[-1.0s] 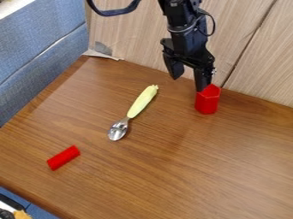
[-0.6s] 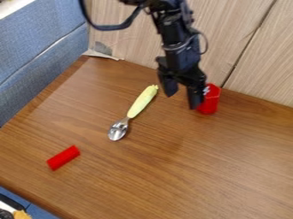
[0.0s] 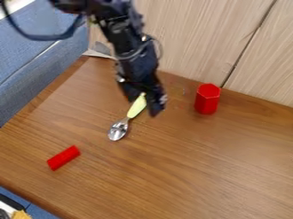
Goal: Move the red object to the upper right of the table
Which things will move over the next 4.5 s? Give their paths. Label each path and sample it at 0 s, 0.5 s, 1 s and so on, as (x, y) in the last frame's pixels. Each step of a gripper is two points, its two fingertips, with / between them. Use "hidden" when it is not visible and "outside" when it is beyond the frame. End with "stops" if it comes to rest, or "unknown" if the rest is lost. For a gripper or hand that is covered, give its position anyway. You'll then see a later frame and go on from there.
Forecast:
red cylinder: (64, 158) (64, 158) (64, 158) (64, 158) (61, 156) (64, 153) (96, 148) (152, 144) (187, 146) (208, 149)
robot gripper: (132, 101)/(153, 115) (92, 120)/(112, 135) (77, 132)/(96, 148) (62, 144)/(81, 161) (60, 147)/(74, 159) (69, 145)/(77, 153) (100, 140)/(108, 147) (155, 137)/(164, 144) (190, 140)/(199, 148) (211, 144)/(221, 153)

